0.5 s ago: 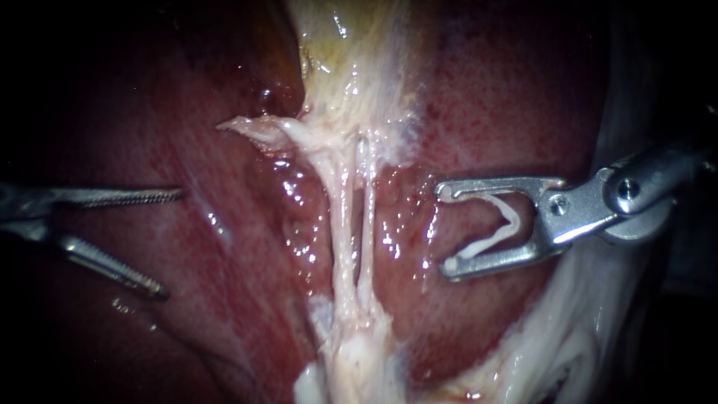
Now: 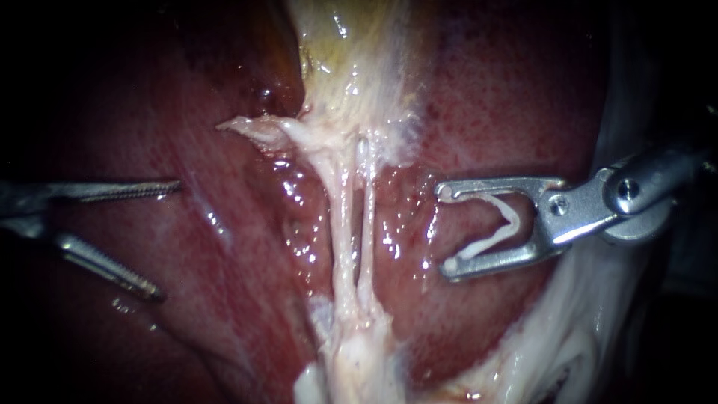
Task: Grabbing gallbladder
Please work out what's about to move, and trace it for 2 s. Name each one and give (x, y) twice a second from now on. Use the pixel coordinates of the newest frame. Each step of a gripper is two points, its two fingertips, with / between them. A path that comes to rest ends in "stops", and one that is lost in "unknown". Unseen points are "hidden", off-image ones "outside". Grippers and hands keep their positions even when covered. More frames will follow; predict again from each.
yellowish gallbladder: (355, 81) (355, 81) (355, 81) (353, 80) (337, 72)
left gripper: (179, 186)/(162, 297) (229, 103)/(222, 227) (280, 84)/(282, 167) (285, 119)/(291, 134) (244, 84)/(250, 101)

